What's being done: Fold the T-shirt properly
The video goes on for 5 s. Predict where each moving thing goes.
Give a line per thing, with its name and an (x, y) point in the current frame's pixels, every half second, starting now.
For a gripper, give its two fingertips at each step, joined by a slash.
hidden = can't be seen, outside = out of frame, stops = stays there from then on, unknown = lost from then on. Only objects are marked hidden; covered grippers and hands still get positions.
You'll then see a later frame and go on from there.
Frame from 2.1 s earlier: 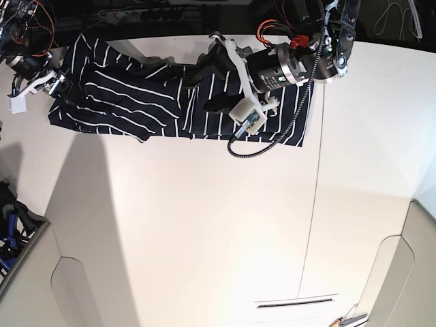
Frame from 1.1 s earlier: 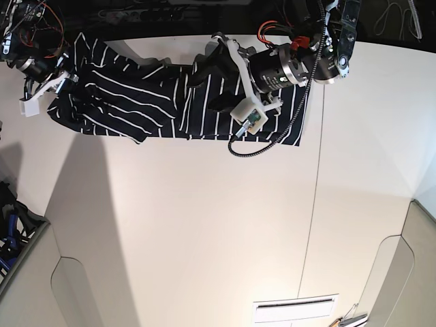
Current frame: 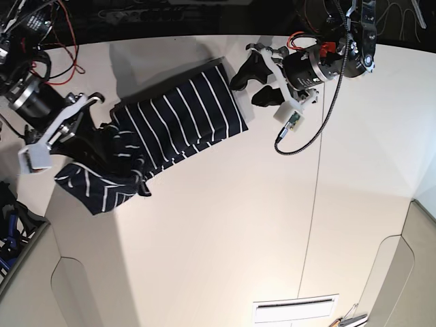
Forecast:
navy T-shirt with white stripes: (155, 136) (179, 125) (186, 122) (190, 120) (190, 119) (191, 118) (203, 126) (220, 139) (223, 134) (226, 133) (228, 134)
robot's left gripper: (251, 100)/(230, 83) (258, 100)/(237, 84) (299, 114)/(280, 103) (285, 111)/(281, 108) (230, 94)/(226, 89) (185, 76)/(180, 71) (212, 97)/(207, 93) (261, 156)/(255, 153) (254, 159)/(248, 155) (224, 166)/(218, 163) (228, 180)/(223, 177)
robot's right gripper: (112, 163)/(110, 164) (223, 110)/(202, 127) (259, 103)/(240, 126) (201, 170)/(201, 170) (151, 193)/(151, 193) (162, 198)/(162, 198) (165, 182)/(165, 182) (176, 150)/(176, 150) (179, 140)/(179, 140) (179, 139)/(179, 139) (178, 136)/(178, 136)

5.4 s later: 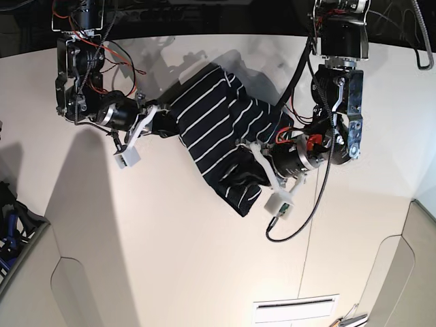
navy T-shirt with white stripes: (230, 136) (230, 136) (230, 136) (230, 136) (228, 140) (235, 142) (238, 140) stops
robot's left gripper: (234, 180)/(229, 177) (260, 141)/(255, 137) (289, 134)/(284, 132) (274, 133)/(269, 131) (268, 157)/(263, 155) (267, 168)/(262, 167) (276, 173)/(271, 171) (303, 166)/(297, 165) (330, 136)/(324, 134) (348, 104)/(342, 103) (373, 85)/(368, 85)
robot's right gripper: (177, 134)/(177, 134) (176, 137)/(176, 137) (176, 139)/(176, 139) (178, 134)/(178, 134) (182, 121)/(182, 121) (219, 116)/(219, 116) (198, 115)/(198, 115) (169, 149)/(169, 149) (209, 184)/(209, 184) (213, 170)/(213, 170) (188, 176)/(188, 176)

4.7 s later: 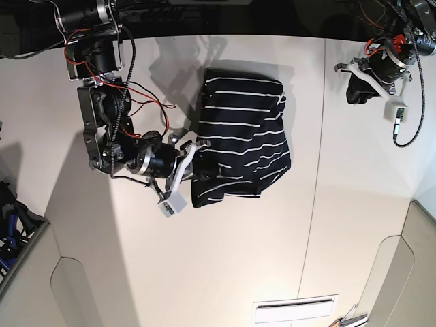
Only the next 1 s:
robot's left gripper: (351, 102)/(345, 102) (381, 69)/(375, 69) (377, 3)/(372, 2)
robot's right gripper: (216, 175)/(216, 175) (153, 154)/(152, 154) (111, 46)/(110, 46)

